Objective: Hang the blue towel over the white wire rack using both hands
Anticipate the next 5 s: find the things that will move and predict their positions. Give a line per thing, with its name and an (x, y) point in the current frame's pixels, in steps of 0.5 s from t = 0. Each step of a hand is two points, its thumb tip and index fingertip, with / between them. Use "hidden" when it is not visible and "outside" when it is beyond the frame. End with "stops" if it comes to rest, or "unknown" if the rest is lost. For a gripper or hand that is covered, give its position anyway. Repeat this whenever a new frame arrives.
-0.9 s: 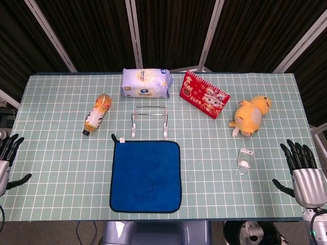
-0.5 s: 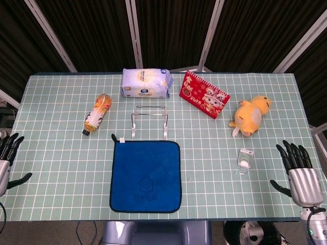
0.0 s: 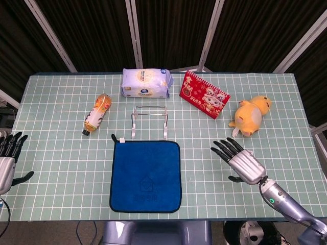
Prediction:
left robot hand: (34, 172)/(28, 135) (33, 171)/(26, 134) (33, 170)/(26, 134) (33, 170)/(26, 134) (34, 170)/(27, 134) (34, 170)/(27, 134) (35, 170)/(28, 134) (51, 164)/(52, 142) (82, 164)/(88, 153) (101, 170)/(107, 159) (109, 174)/(115, 163)
right robot hand: (228, 177)/(211, 148) (192, 178)/(170, 161) (182, 176)/(160, 162) (179, 177)/(157, 163) (180, 176)/(159, 163) (178, 176)/(158, 163) (174, 175)/(161, 165) (171, 173)/(165, 169) (169, 173)/(163, 169) stops

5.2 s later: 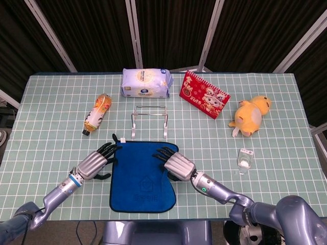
blue towel: (144, 177) (145, 177) (144, 175) (143, 162) (143, 144) (145, 121) (146, 112) (151, 118) (150, 120) (147, 122) (145, 124)
left robot hand: (111, 175)/(117, 163) (117, 174)/(124, 165) (116, 167)/(121, 164) (111, 152)/(116, 149) (110, 132)/(115, 129) (111, 110)/(116, 105) (111, 102)/(115, 97) (116, 108)/(121, 105) (115, 111)/(119, 109) (114, 113)/(115, 107) (107, 117)/(107, 94)
right robot hand: (168, 174)/(162, 170) (168, 174)/(162, 170) (170, 170)/(164, 168) (170, 158)/(163, 154) (171, 136)/(165, 131) (173, 110)/(167, 104) (179, 101)/(174, 95) (182, 105)/(176, 100) (181, 109)/(175, 103) (179, 114)/(173, 97) (181, 119)/(174, 89)

